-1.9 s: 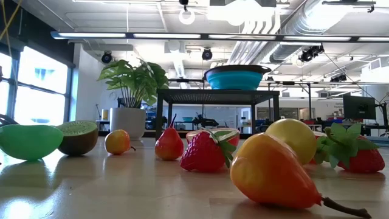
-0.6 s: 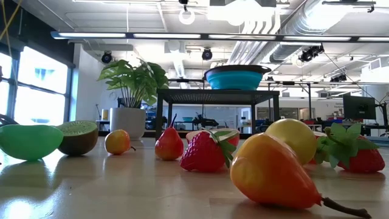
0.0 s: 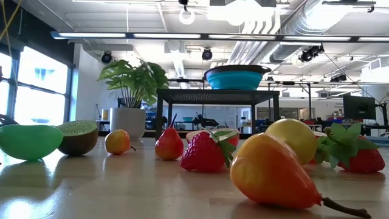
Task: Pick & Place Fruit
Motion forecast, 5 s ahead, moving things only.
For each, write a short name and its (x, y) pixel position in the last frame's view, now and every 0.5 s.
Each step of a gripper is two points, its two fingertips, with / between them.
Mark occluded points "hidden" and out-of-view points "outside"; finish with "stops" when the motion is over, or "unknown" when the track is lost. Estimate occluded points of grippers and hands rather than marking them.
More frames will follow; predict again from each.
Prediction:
robot's right gripper: outside outside outside outside outside (219, 5)/(223, 9) (225, 34)/(231, 37) (224, 70)/(230, 70) (225, 78)/(231, 78) (224, 77)/(231, 77) (228, 43)/(233, 45)

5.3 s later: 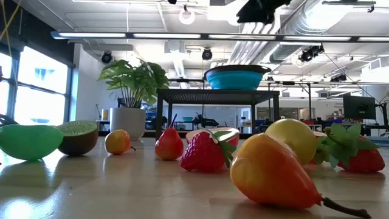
robot's left gripper: outside outside outside outside outside outside (177, 2)/(177, 2) stops
robot's right gripper: (235, 17)/(237, 22) outside/(255, 3) outside outside (287, 15)/(286, 21) (306, 37)/(309, 41) (302, 43)/(305, 45) (318, 83)/(318, 84) (315, 103)/(318, 103) (305, 112)/(327, 114) (303, 126)/(327, 129)

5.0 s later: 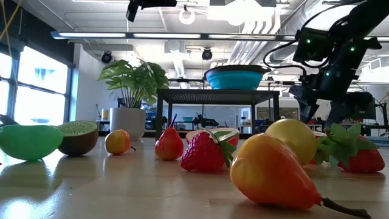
red apple half: (314, 137) (314, 137) (314, 137) (314, 137) (314, 136) (311, 128) (296, 86) (280, 44) (268, 11) (241, 4) (237, 23)
robot's right gripper: (303, 126)/(327, 129) (302, 127)/(325, 128) (301, 139)/(325, 139) (302, 139)/(323, 139) (303, 140)/(322, 139) (300, 129)/(317, 132) (293, 98)/(307, 112) (270, 34)/(274, 59) outside/(260, 12) outside/(249, 2) (229, 19)/(238, 31)

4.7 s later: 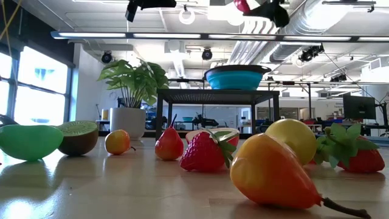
red apple half: (241, 4) (233, 35) hidden hidden hidden hidden hidden hidden hidden hidden hidden
robot's left gripper: (176, 5)/(176, 5) (173, 11)/(174, 11) (172, 12)/(173, 12) stops
robot's right gripper: outside/(242, 14) (227, 30)/(236, 41) (228, 60)/(238, 66) (234, 69)/(245, 71) (235, 71)/(244, 71) (234, 76)/(243, 76) (233, 68)/(242, 69) (238, 40)/(247, 44) (259, 31)/(269, 40) (288, 46)/(297, 54) (298, 70)/(311, 76)

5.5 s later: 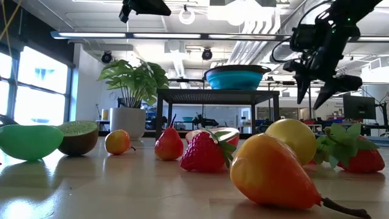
robot's right gripper: (300, 103)/(315, 108) (301, 111)/(316, 115) (299, 120)/(315, 125) (295, 123)/(310, 126) (288, 127)/(302, 129) (288, 122)/(302, 124) (295, 126)/(307, 127) (299, 125)/(309, 125) (300, 120)/(312, 120) (300, 126)/(314, 127) (297, 132)/(312, 133)

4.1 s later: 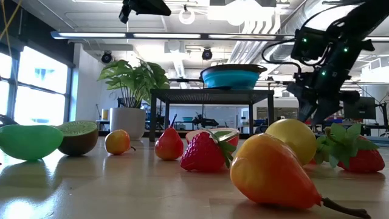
small orange fruit piece: hidden hidden hidden hidden hidden hidden hidden hidden (295, 89) (294, 74) (290, 53)
robot's right gripper: (301, 123)/(313, 124) (300, 126)/(314, 127) (296, 133)/(310, 135) (295, 137)/(309, 138) (296, 140)/(311, 141) (299, 141)/(308, 141) (294, 134)/(302, 135) (288, 108)/(295, 111) (287, 91)/(294, 95) (286, 75)/(292, 79) (283, 54)/(288, 59)

